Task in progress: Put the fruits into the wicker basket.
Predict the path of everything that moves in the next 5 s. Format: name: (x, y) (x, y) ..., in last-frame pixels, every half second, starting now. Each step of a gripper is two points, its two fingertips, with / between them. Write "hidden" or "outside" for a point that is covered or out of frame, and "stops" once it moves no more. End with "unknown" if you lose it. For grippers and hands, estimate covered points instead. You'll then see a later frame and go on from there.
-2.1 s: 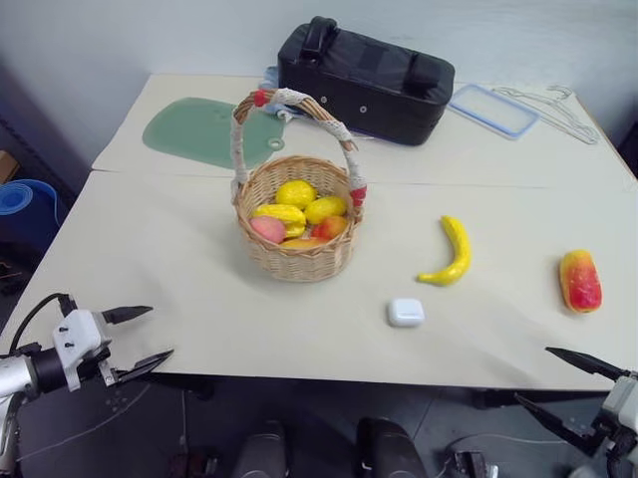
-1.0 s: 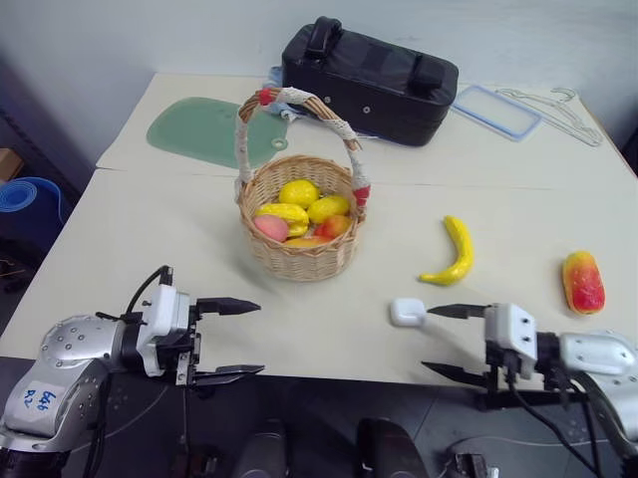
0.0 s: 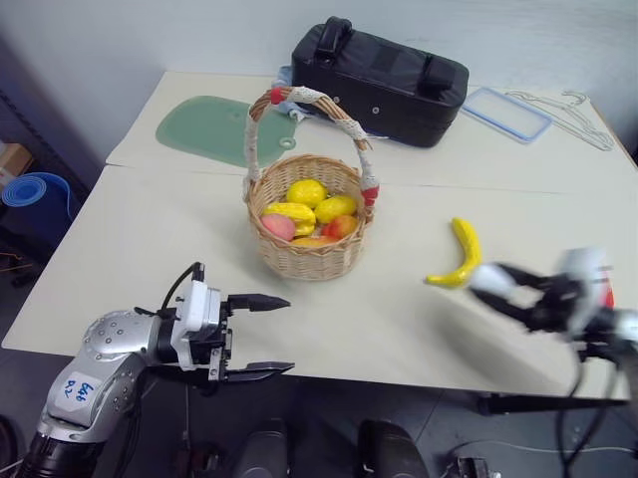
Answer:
white earbud case: (491, 281) hidden (636, 314) hidden hidden hidden (634, 309) (633, 307) (634, 308) (636, 313) (633, 306)
yellow banana: (463, 255) (448, 249) (448, 249) (457, 253) (463, 257) (386, 236) (287, 194) (283, 192) (298, 204) (305, 205) (299, 207)
red-yellow mango: (593, 285) (575, 273) (575, 273) (579, 279) hidden (589, 284) (566, 268) (568, 269) (572, 271) (577, 274) (570, 271)
wicker basket: (310, 202) (291, 204) (294, 204) (302, 203) (306, 201) (298, 202) (284, 200) (283, 200) (289, 201) (295, 202) (289, 205)
left gripper: (291, 304)/(295, 365) (312, 253)/(320, 317) (303, 255)/(311, 315) (293, 240)/(302, 298) (282, 242)/(296, 297) (245, 243)/(266, 290) (215, 247)/(242, 286) (223, 243)/(250, 283) (256, 238)/(277, 284) (314, 244)/(321, 300) (323, 258)/(326, 315)
right gripper: (492, 264)/(469, 288) outside outside (533, 231)/(502, 244) (456, 254)/(446, 259) (383, 223)/(374, 236) (294, 182)/(285, 194) (305, 167)/(290, 199) (393, 181)/(365, 236) (626, 282)/(579, 302) outside

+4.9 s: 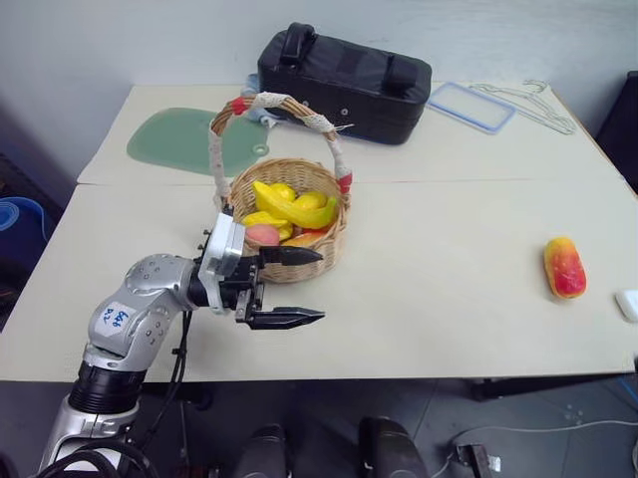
yellow banana: (295, 207) (306, 206) (302, 206) (296, 205) (292, 204) (288, 202) (294, 205) (310, 211) (474, 191) (523, 185) (516, 184)
red-yellow mango: (565, 268) (575, 271) (562, 255) (489, 244) (392, 231) (295, 217) (281, 217) (294, 223) (452, 191) (497, 188) (488, 189)
wicker basket: (285, 206) (295, 204) (292, 203) (286, 203) (281, 203) (276, 202) (281, 205) (295, 209) (460, 184) (508, 179) (499, 178)
left gripper: (324, 258)/(326, 315) (314, 257)/(321, 313) (294, 252)/(306, 305) (256, 248)/(275, 296) (241, 249)/(263, 296) (226, 249)/(252, 296) (232, 233)/(256, 281) (240, 231)/(263, 277) (268, 237)/(286, 283) (270, 237)/(285, 282) (228, 283)/(238, 329)
right gripper: outside (615, 263)/(589, 280) (568, 258)/(551, 269) (498, 249)/(484, 267) (431, 236)/(418, 264) (363, 222)/(352, 261) (355, 195)/(345, 225) (336, 188)/(332, 201) (498, 173)/(489, 179) (582, 177)/(544, 188) (489, 275)/(470, 318)

